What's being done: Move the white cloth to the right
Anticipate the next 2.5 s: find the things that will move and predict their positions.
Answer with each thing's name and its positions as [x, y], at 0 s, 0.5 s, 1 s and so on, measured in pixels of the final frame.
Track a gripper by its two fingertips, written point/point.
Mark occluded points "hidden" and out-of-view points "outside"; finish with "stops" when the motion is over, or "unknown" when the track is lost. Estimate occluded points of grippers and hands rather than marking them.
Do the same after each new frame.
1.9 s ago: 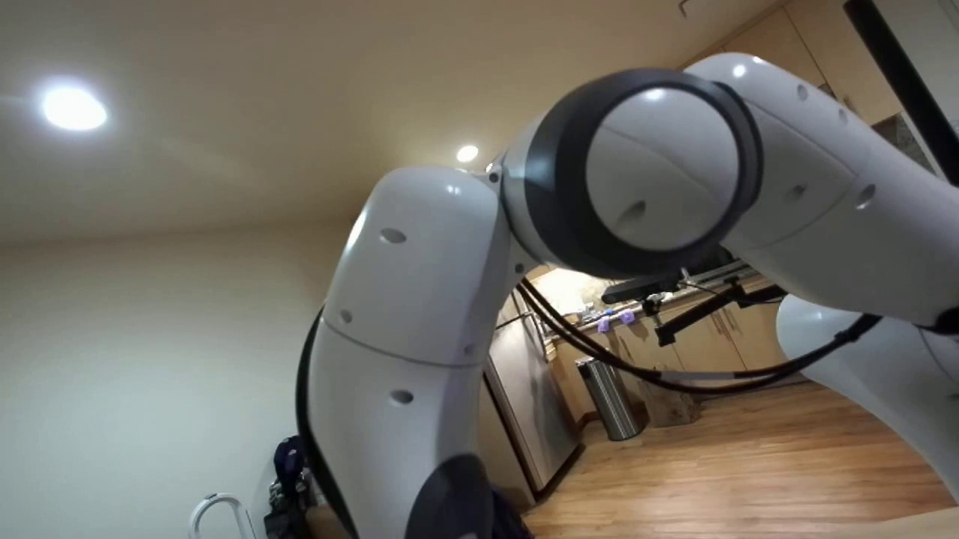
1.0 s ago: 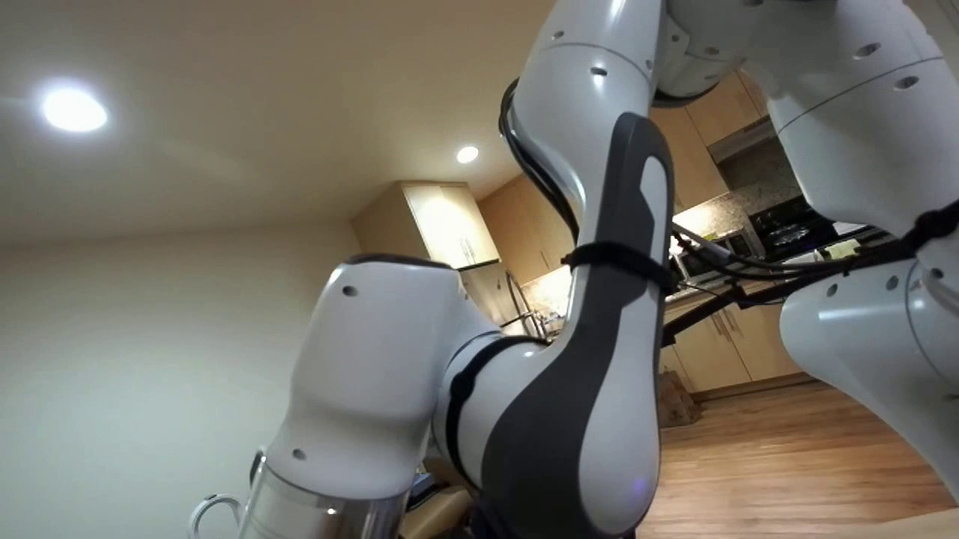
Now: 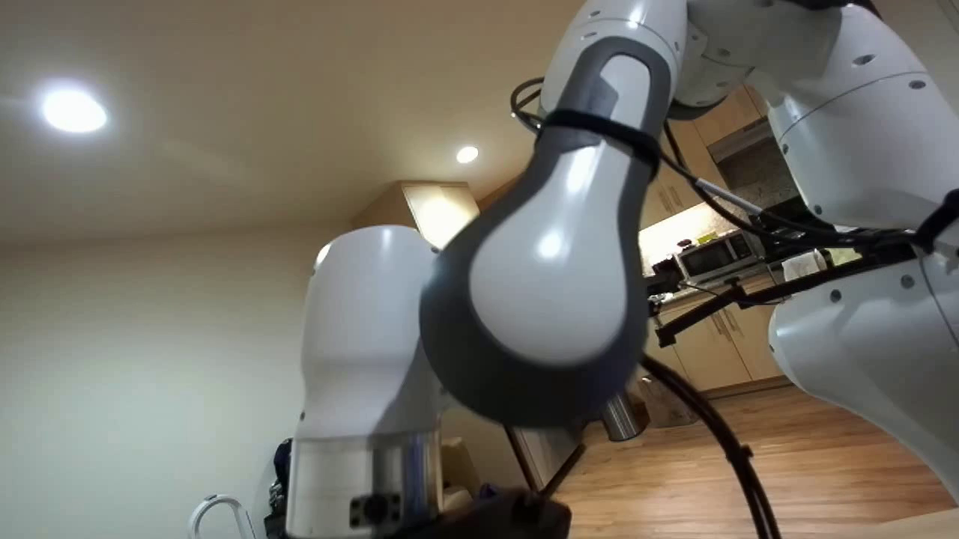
gripper: outside outside outside [497, 482]/outside [504, 466]/[462, 526] [497, 503]/outside

